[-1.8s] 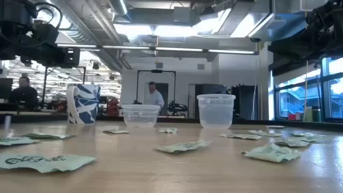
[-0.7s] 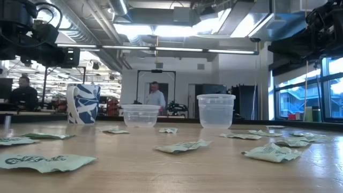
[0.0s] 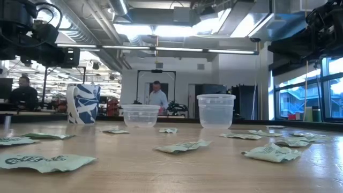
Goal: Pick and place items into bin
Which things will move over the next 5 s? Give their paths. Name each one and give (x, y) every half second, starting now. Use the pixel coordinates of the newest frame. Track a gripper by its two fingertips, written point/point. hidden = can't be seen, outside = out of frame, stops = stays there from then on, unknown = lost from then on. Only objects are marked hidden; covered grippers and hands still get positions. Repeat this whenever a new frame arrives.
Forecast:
robot's right gripper: (271, 45)/(268, 48) (271, 45)/(268, 48) (271, 45)/(268, 48) (271, 45)/(268, 48) (271, 45)/(268, 48) (271, 45)/(268, 48) (270, 46)/(267, 50) (266, 67)/(267, 68) (271, 76)/(273, 77) (272, 100)/(276, 99) (266, 118)/(269, 117)

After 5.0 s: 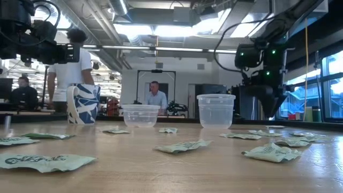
light green packet: (275, 127) (275, 127) (275, 126) (271, 120) (255, 92) (238, 71) (223, 48) (213, 19) (206, 19) (200, 18) (199, 16)
robot's left gripper: (68, 60)/(71, 60) (68, 60)/(71, 60) (68, 60)/(71, 60) (68, 60)/(71, 60) (68, 60)/(71, 60) (69, 60)/(72, 60) (98, 41)/(98, 39) (103, 28)/(102, 26) (139, 25)/(138, 22) (187, 38)/(183, 32) (197, 24)/(192, 18)
robot's right gripper: (266, 118)/(269, 117) (270, 130)/(273, 128) (271, 130)/(272, 129) (271, 125)/(272, 125) (251, 90)/(251, 90) (236, 69)/(236, 69) (220, 43)/(219, 43) (213, 13)/(213, 13) (198, 13)/(198, 14) (201, 10)/(200, 11) (203, 6)/(203, 6)

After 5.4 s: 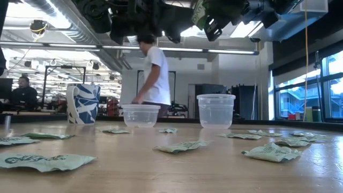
light green packet: (200, 15) (200, 16) (199, 18) (198, 22) (190, 41) (172, 79) (158, 94) (145, 103) (141, 114) (140, 123) (140, 123)
robot's left gripper: (198, 18)/(193, 12) (197, 13)/(196, 12) (195, 21)/(195, 21) (195, 21)/(195, 21) (194, 26)/(194, 26) (173, 80)/(173, 80) (142, 88)/(142, 88) (138, 104)/(138, 104) (139, 103)/(139, 103) (144, 100)/(144, 100) (153, 78)/(153, 78)
robot's right gripper: (203, 6)/(203, 6) (202, 5)/(202, 5) (203, 8)/(202, 9) (201, 10)/(201, 10) outside/(200, 7) (220, 33)/(216, 41) (223, 44)/(220, 51) (223, 45)/(220, 52) (243, 60)/(241, 67) (280, 86)/(284, 90) (299, 108)/(301, 111)

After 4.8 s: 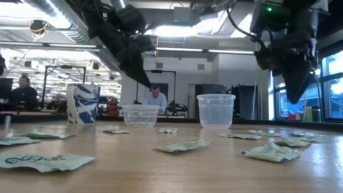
small pale packet: (303, 135) (303, 135) (303, 135) (305, 134) (293, 128) (252, 89) (212, 38) (201, 24) (203, 26) (203, 26) (185, 51)
robot's left gripper: (150, 86)/(150, 86) (154, 76)/(154, 76) (154, 76)/(154, 76) (154, 76)/(154, 76) (154, 76)/(154, 76) (164, 65)/(164, 64) (182, 51)/(181, 46) (199, 39)/(199, 33) (200, 32)/(200, 29) (200, 30)/(200, 30) (187, 53)/(187, 53)
robot's right gripper: (291, 100)/(294, 104) (302, 123)/(305, 125) (306, 136)/(309, 138) (311, 138)/(311, 139) (289, 124)/(289, 124) (244, 72)/(244, 72) (214, 27)/(214, 27) (206, 14)/(206, 14) (207, 16)/(207, 16) (207, 16)/(207, 17) (221, 26)/(219, 33)

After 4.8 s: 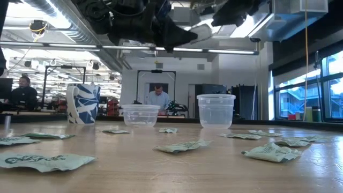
small pale packet: (200, 34) (163, 76) (149, 88) (143, 105) (142, 122) stops
light green packet: (265, 133) (265, 133) (265, 133) (265, 133) (265, 133) (265, 133) (265, 133) (265, 133) (263, 133) (247, 110) (222, 81)
robot's left gripper: (196, 38)/(196, 38) (157, 77)/(157, 77) (140, 91)/(140, 91) (140, 102)/(140, 103) (142, 96)/(140, 100) (159, 54)/(158, 53) (163, 35)/(162, 32) (153, 41)/(153, 39) (153, 39)/(152, 37) (152, 40)/(152, 38) (152, 45)/(151, 44)
robot's right gripper: (214, 20)/(212, 25) (236, 42)/(234, 49) (236, 42)/(234, 49) (236, 42)/(234, 49) (236, 42)/(234, 49) (249, 68)/(244, 74) (255, 100)/(250, 104) (255, 122)/(251, 122) (252, 135)/(251, 135) (243, 114)/(243, 114) (211, 66)/(211, 66)

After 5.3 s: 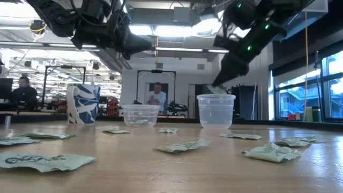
light green packet: (217, 90) (215, 102) (213, 115) (212, 118) stops
light green packet: (310, 139) (310, 139) (310, 139) (310, 139) (310, 139) (309, 139) (308, 138) (294, 123) (258, 88) (230, 83) (228, 105)
robot's right gripper: (212, 86)/(212, 86) (214, 101)/(214, 101) (219, 85)/(220, 84) (263, 79)/(259, 82) (314, 108)/(309, 109) (322, 139)/(316, 137) (323, 145)/(317, 142) (318, 137)/(318, 137) (263, 86)/(263, 86) (230, 82)/(230, 82) (227, 101)/(227, 101)

